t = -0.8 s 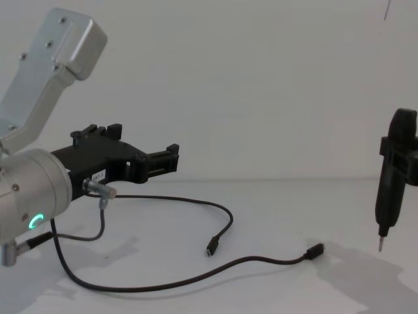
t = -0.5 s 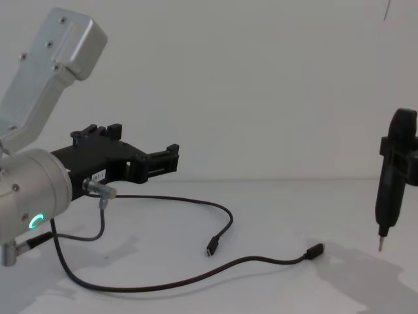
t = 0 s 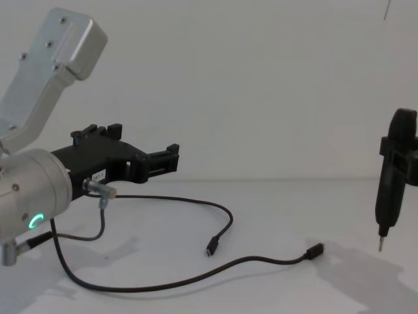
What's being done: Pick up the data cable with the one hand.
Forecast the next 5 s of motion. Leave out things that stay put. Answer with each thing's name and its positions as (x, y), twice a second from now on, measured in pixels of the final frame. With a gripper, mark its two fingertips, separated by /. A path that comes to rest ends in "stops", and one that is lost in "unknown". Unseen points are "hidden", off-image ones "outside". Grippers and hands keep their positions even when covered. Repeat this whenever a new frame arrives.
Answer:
black data cable: (178, 243) (178, 243) (178, 243) (178, 243) (178, 243) (178, 243) (178, 243) (178, 243) (178, 243) (178, 241) (178, 230)
black tester pen: (395, 175) (395, 175) (395, 175) (395, 175) (395, 175) (395, 175) (395, 175) (395, 175) (395, 174) (394, 173) (385, 134)
left gripper: (117, 130)/(175, 151) (137, 136)/(191, 158) (161, 149)/(209, 174) (193, 178)/(232, 206) (225, 206)/(257, 237) (242, 223)/(271, 257) (246, 233)/(274, 269) (251, 241)/(273, 271) (257, 248)/(267, 264) (260, 253)/(262, 259) (261, 223)/(263, 229)
right gripper: (383, 147)/(396, 143) (383, 147)/(396, 143) (383, 147)/(396, 143) (383, 147)/(396, 143) (383, 147)/(396, 143) (383, 147)/(396, 143) (383, 147)/(396, 143) (383, 147)/(396, 143) (383, 146)/(396, 143) (383, 145)/(396, 141) (376, 104)/(391, 104)

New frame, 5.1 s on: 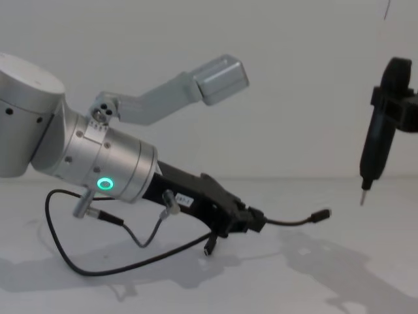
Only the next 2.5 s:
black data cable: (178, 228) (178, 223) (178, 220) stops
black tester pen: (383, 126) (372, 112) (363, 102) (359, 105) (355, 109) (352, 111)
left gripper: (261, 217)/(263, 222) (261, 202)/(263, 208) (261, 190)/(263, 195) stops
right gripper: (375, 96)/(390, 96) (363, 84)/(378, 84) (353, 75)/(368, 75) (350, 78)/(365, 78) (347, 82)/(361, 82) (344, 84)/(359, 85)

